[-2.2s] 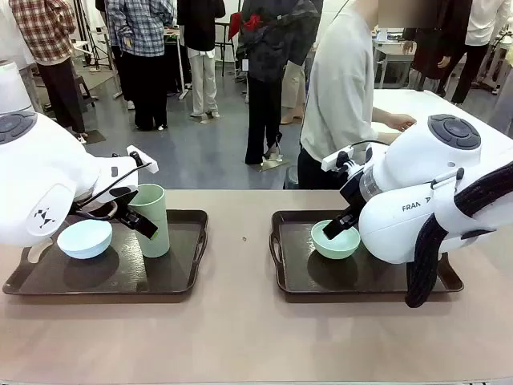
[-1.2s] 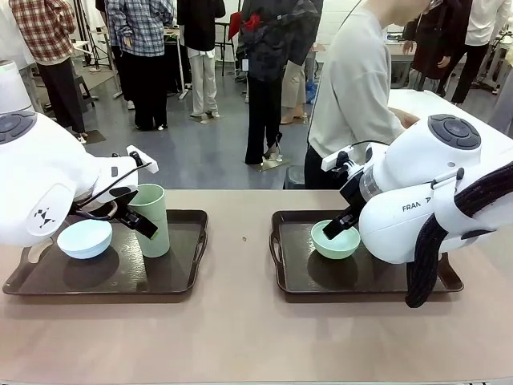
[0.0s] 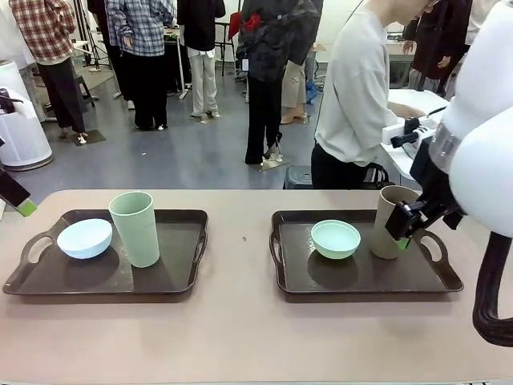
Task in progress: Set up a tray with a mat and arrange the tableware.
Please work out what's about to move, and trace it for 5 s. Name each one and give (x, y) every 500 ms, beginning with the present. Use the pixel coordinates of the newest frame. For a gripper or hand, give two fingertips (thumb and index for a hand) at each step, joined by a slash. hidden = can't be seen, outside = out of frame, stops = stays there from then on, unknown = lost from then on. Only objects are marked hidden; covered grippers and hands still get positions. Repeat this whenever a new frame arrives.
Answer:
pale pink cloth mat: hidden hidden hidden (337, 137) (277, 136) (223, 137) (194, 146) (158, 161) (140, 167) (133, 167) (136, 164)
hand on the left: outside outside outside (320, 131)/(314, 138) (263, 126)/(256, 131) (215, 124)/(207, 124) (186, 132)/(179, 132) (144, 148)/(135, 149) (119, 155)/(110, 157) (107, 157)/(98, 160) (111, 151)/(101, 153)
hand on the right: (418, 120)/(429, 118) (397, 122)/(407, 123) (375, 125)/(386, 127) (346, 127)/(357, 132) (290, 128)/(298, 135) (241, 131)/(246, 140) (212, 142)/(216, 152) (181, 155)/(188, 162) (165, 159)/(174, 165) stops
robot's left gripper: (27, 211)/outside (25, 204)/outside (35, 170)/(27, 194) (23, 161)/(10, 196) (17, 161)/(3, 197) stops
robot's right gripper: (448, 226)/(401, 244) (455, 219)/(409, 227) (505, 220)/(475, 193) outside/(503, 189) outside stops

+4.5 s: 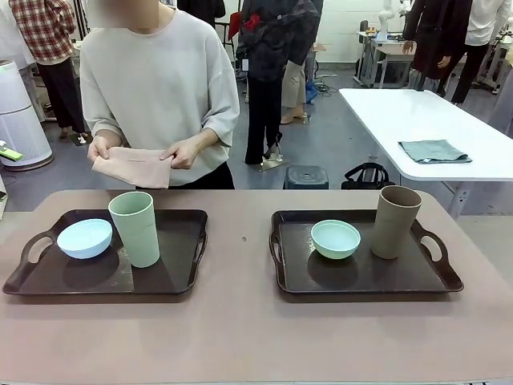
pale pink cloth mat: (133, 167) (136, 164) (139, 162) (140, 158) (136, 154) (145, 156) (143, 158) (143, 160) (145, 162) (148, 162) (149, 162)
hand on the left: (107, 157)/(98, 160) (111, 151)/(101, 153) (115, 145)/(105, 146) (119, 136)/(109, 137) (125, 121)/(114, 124) (135, 122)/(125, 128) (143, 121)/(138, 133) (147, 121)/(143, 135) (149, 122)/(143, 137) (146, 124)/(145, 138) (144, 126)/(145, 137)
hand on the right: (160, 158)/(170, 164) (163, 159)/(172, 166) (166, 160)/(175, 167) (168, 160)/(174, 169) (161, 150)/(159, 163) (147, 117)/(141, 127) (148, 118)/(148, 128) (150, 120)/(150, 129) (150, 122)/(150, 129) (149, 122)/(152, 129) (150, 123)/(154, 129)
robot's left gripper: (18, 161)/(4, 197) (18, 161)/(4, 197) (18, 161)/(4, 197) (18, 161)/(4, 197) (5, 172)/outside (26, 153)/outside (30, 160)/outside (29, 159)/outside (38, 165)/outside (53, 177)/(16, 180) (62, 191)/(27, 191)
robot's right gripper: outside outside outside outside (495, 176)/(471, 153) (370, 163)/(342, 158) (289, 175)/(265, 182) (292, 173)/(267, 181) (264, 179)/(252, 205) (194, 194)/(186, 223) (179, 216)/(172, 242)

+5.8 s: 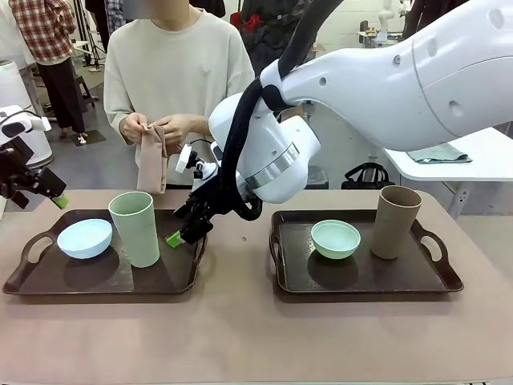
tall green cup: (135, 229) (135, 229) (135, 229) (135, 229) (135, 226) (135, 226) (135, 226) (135, 226) (134, 225) (134, 225) (136, 207)
light blue bowl: (85, 238) (85, 238) (85, 238) (85, 238) (85, 238) (85, 238) (85, 238) (85, 238) (85, 238) (88, 235) (91, 220)
pale pink cloth mat: (152, 160) (155, 159) (145, 159) (134, 156) (143, 150) (151, 154) (156, 160) (156, 163) (160, 163) (161, 160) (163, 154)
hand on the left: (147, 128)/(144, 133) (135, 127)/(131, 132) (105, 128)/(101, 135) (101, 111)/(93, 115) (125, 111)/(115, 113) (146, 114)/(136, 118) (151, 123)/(142, 127) (147, 125)/(135, 130) (143, 126)/(135, 131) (131, 117)/(125, 122) (114, 108)/(109, 111)
hand on the right: (153, 124)/(158, 131) (168, 125)/(172, 132) (192, 143)/(193, 152) outside (155, 120)/(152, 127) (149, 115)/(148, 124) (154, 125)/(151, 132) (151, 130)/(153, 134) (164, 130)/(168, 135) (184, 123)/(189, 128) (215, 112)/(219, 117)
robot's left gripper: (60, 207)/(26, 206) (58, 216)/(23, 215) (63, 224)/(30, 221) (73, 233)/(41, 228) (78, 234)/(46, 230) (86, 226)/(54, 224) (85, 226)/(52, 225) (87, 235)/(61, 234) (79, 236)/(71, 236) (77, 233)/(72, 233) (74, 228)/(73, 228)
robot's right gripper: (176, 218)/(169, 243) (164, 223)/(154, 247) (155, 226)/(145, 250) (152, 219)/(141, 242) (147, 221)/(135, 242) (143, 221)/(132, 243) (143, 222)/(132, 244) (140, 224)/(132, 241) (138, 229)/(134, 236) (135, 232)/(134, 234) (144, 214)/(134, 232)

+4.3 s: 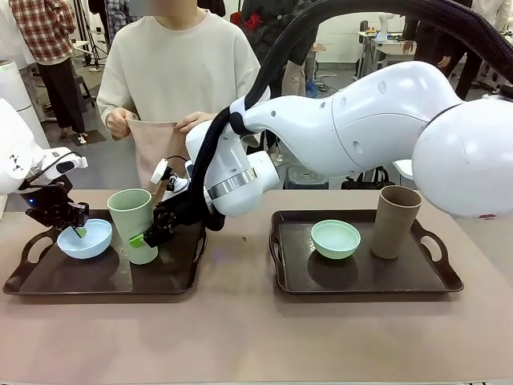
tall green cup: (134, 225) (134, 225) (139, 179) (136, 154) (134, 134) stops
light blue bowl: (85, 238) (94, 231) (87, 205) (78, 174) (71, 150) stops
pale pink cloth mat: (160, 160) (163, 159) (164, 147) (155, 144) (144, 150) (123, 193) (105, 234) (104, 267) stops
hand on the left: (134, 119)/(127, 124) (127, 115)/(121, 120) (96, 96)/(91, 99) (71, 94)/(66, 99) (45, 106)/(42, 113) (20, 170)/(19, 178) (0, 229)/(0, 240) (8, 257)/(6, 270) (45, 221)/(35, 229) (77, 201)/(68, 205) (119, 186)/(114, 191)
hand on the right: (176, 126)/(180, 131) (197, 119)/(201, 124) (240, 102)/(245, 108) outside outside outside (181, 232)/(180, 241) (176, 243)/(182, 262) (204, 217)/(209, 228) (204, 203)/(212, 206) (216, 189)/(222, 191)
robot's left gripper: (75, 234)/(75, 234) (75, 230)/(73, 230) (67, 208)/(66, 208) (49, 150)/(47, 150) stops
robot's right gripper: (138, 227)/(133, 238) (142, 222)/(133, 240) (149, 179)/(137, 197) (148, 133)/(131, 154) (150, 136)/(133, 157) stops

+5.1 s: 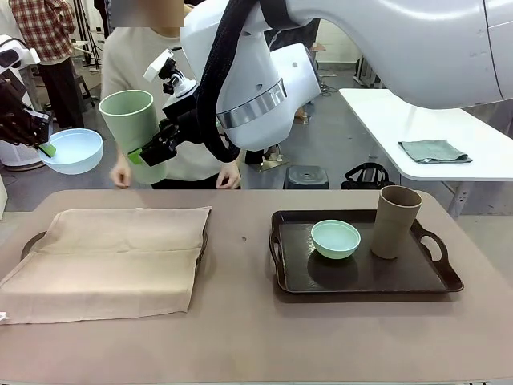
tall green cup: (134, 136) (134, 136) (134, 136) (134, 137) (138, 150) (147, 192) (151, 201) (154, 210) (156, 216) (157, 221) (159, 225)
light blue bowl: (71, 152) (71, 152) (71, 152) (71, 154) (72, 169) (78, 195) (83, 203) (87, 212) (91, 220) (95, 229) (99, 237)
hand on the left: (127, 183)/(123, 188) (153, 190)/(147, 197) (140, 196)/(135, 204) (146, 196)/(141, 204) (156, 197)/(151, 205) outside outside outside outside outside (440, 156)/(434, 164)
hand on the right: (219, 186)/(224, 188) (256, 189)/(261, 196) (244, 192)/(251, 201) (248, 192)/(254, 201) (253, 191)/(258, 201) outside outside (311, 191)/(318, 197) outside outside outside
robot's left gripper: (50, 153)/(48, 153) (50, 153)/(48, 153) (50, 153)/(48, 153) (50, 153)/(48, 153) (52, 174)/(50, 174) (61, 200)/(60, 200) (65, 204)/(63, 204) (68, 212)/(67, 212) (73, 225)/(71, 225) (76, 232)/(75, 232) (85, 237)/(71, 238)
robot's right gripper: (150, 137)/(133, 158) (150, 137)/(133, 158) (150, 137)/(133, 158) (150, 137)/(133, 158) (150, 146)/(134, 167) (159, 200)/(145, 220) (160, 208)/(147, 227) (162, 208)/(150, 228) (166, 218)/(156, 238) (166, 223)/(155, 243) (167, 222)/(156, 243)

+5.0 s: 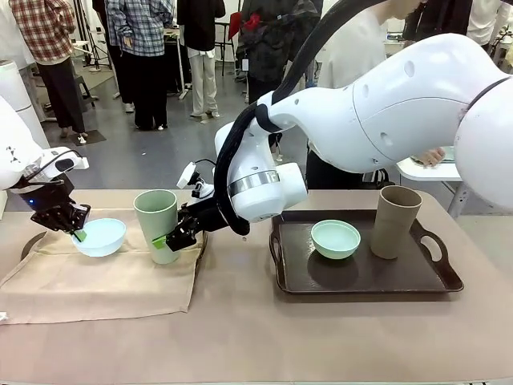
teal cloth mat: (434, 152) (438, 152) (437, 148) (422, 136) (392, 140) (354, 146) (346, 153) (346, 160) (345, 166) (340, 164) (334, 162)
hand on the left: (440, 156)/(434, 164) (441, 154)/(434, 161) (429, 151)/(425, 159) (413, 127)/(418, 137) outside (309, 135)/(308, 144) (312, 138)/(310, 147) (315, 142)/(312, 152) (317, 145)/(313, 155) (313, 142)/(308, 151) (308, 139)/(302, 147)
hand on the right: outside outside outside (403, 113)/(427, 117) (393, 120)/(410, 123) outside outside outside (376, 150)/(383, 157) (370, 149)/(377, 156) (364, 148)/(371, 155)
robot's left gripper: (85, 237)/(71, 238) (91, 227)/(60, 229) (83, 207)/(54, 210) (71, 167)/(40, 164) (87, 140)/(55, 133) (87, 143)/(54, 137) (87, 143)/(54, 137) (74, 146)/(41, 142) (48, 143)/(17, 151) (24, 118)/outside outside
robot's right gripper: (167, 222)/(156, 243) (179, 222)/(166, 245) (221, 220)/(202, 239) (289, 172)/(256, 182) (317, 168)/(273, 178) (319, 170)/(275, 179) (318, 170)/(275, 179) (363, 160)/(318, 159) (490, 174)/(442, 150) outside outside

